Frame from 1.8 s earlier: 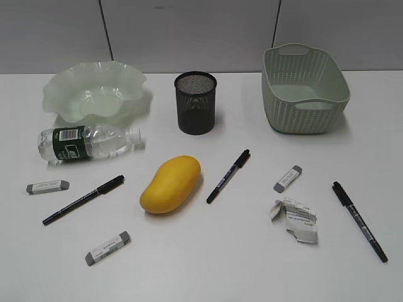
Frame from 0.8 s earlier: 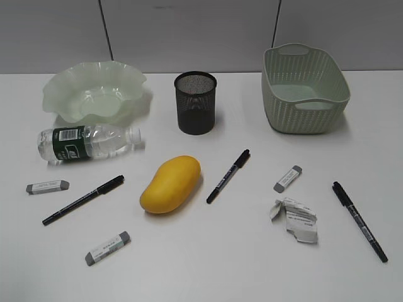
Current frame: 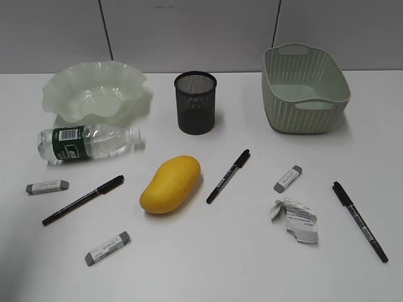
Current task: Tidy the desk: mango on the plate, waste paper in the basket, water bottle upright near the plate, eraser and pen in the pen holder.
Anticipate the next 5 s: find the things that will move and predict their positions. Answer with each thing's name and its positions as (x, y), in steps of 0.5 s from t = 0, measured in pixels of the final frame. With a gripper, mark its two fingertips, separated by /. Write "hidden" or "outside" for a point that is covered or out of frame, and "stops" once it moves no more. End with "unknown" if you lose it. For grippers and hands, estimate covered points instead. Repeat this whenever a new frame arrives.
yellow mango: (171, 184) (171, 184) (171, 184) (171, 184) (172, 186) (167, 187) (160, 170) (137, 124) (96, 76) (84, 72) (94, 83)
robot's left gripper: outside (40, 126)/(80, 135) (125, 150)/(159, 162) (148, 167)/(183, 179) (159, 176)/(194, 187) (157, 182)/(187, 193) (153, 177)/(184, 189) (137, 117)/(171, 126) (70, 77)/(105, 78) (72, 69)/(103, 67) (84, 81)/(112, 80)

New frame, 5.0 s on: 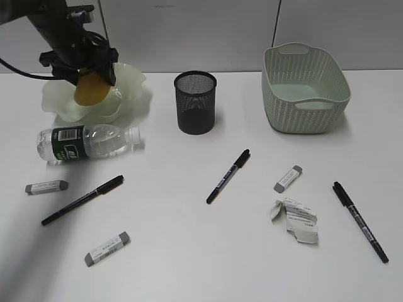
yellow mango: (94, 84) (92, 85) (89, 86) (87, 87) (92, 90) (96, 93) stops
robot's left gripper: (84, 82)/(112, 80) (83, 81)/(110, 79) (82, 83)/(110, 81) (76, 85)/(105, 84) (74, 83)/(106, 83) (66, 80)/(99, 80) (48, 38)/(80, 36) outside outside stops

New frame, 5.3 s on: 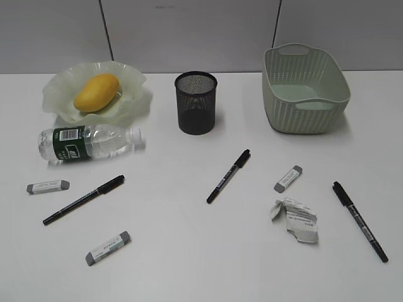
crumpled waste paper: (297, 220) (297, 220) (297, 220) (297, 220) (294, 212) (277, 110) (293, 62) (310, 76) (314, 103) stops
robot's right gripper: outside (357, 147)/(393, 134) (293, 208)/(321, 193) (281, 215)/(306, 200) (298, 213)/(301, 212) (258, 99)/(260, 99) (314, 54)/(317, 54) (299, 65)/(327, 64) (323, 52)/(353, 50) (371, 57)/(402, 58) outside

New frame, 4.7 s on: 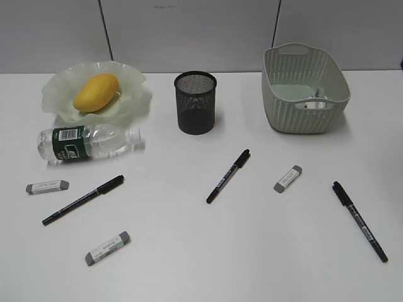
robot's left gripper: outside outside outside outside outside outside outside outside (2, 119)/(11, 144) (59, 111)/(61, 138) (84, 115)/(85, 140)

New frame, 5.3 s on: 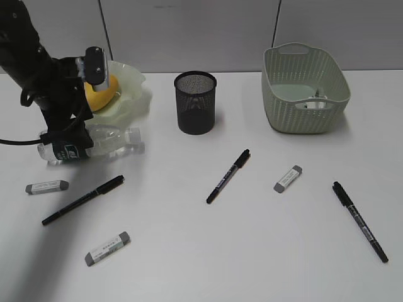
clear water bottle with green label: (88, 142) (88, 140) (85, 145) (83, 151) (82, 155) (81, 156) (81, 156) (81, 156) (81, 155) (81, 151) (66, 135)
robot's left gripper: (87, 120)/(87, 144) (91, 121)/(92, 145) (90, 130)/(89, 154) (90, 133)/(89, 157) (89, 137)/(90, 160) (87, 138)/(91, 161) (79, 142)/(83, 168) (78, 148)/(81, 169) (80, 152)/(84, 171) (77, 145)/(89, 160) (59, 140)/(85, 141)

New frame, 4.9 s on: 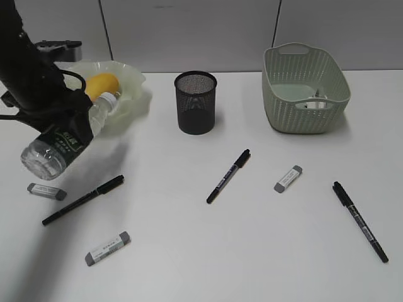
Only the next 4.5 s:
clear water bottle with green label: (68, 137) (52, 121) (34, 75) (22, 54) (46, 87) (74, 105) (77, 109) (74, 113) (68, 115) (67, 116)
robot's left gripper: (60, 136)/(85, 139) (46, 121)/(74, 120) (12, 76)/(43, 73) (6, 58)/(37, 59) (36, 91)/(64, 95) (66, 106)/(91, 110) (69, 111)/(93, 115) (66, 114)/(92, 118) (61, 119)/(88, 123) (57, 121)/(89, 126)

